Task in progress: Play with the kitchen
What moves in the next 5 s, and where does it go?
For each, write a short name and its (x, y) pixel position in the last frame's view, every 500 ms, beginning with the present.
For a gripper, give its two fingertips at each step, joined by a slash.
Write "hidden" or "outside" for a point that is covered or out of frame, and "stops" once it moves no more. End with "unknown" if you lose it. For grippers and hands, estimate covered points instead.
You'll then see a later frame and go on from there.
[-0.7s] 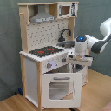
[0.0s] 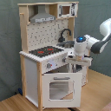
white toy oven door with window: (62, 90) (62, 90) (62, 90) (62, 91) (62, 91) (62, 92) (62, 95) (62, 96) stops
gripper: (76, 67)/(76, 67) (73, 69)/(73, 69) (71, 71)/(71, 71) (70, 74)/(70, 74) (69, 78)/(69, 78) (69, 81)/(69, 81) (70, 83)/(70, 83) (71, 80)/(71, 80) (73, 77)/(73, 77) (69, 74)/(79, 76) (70, 70)/(80, 72)

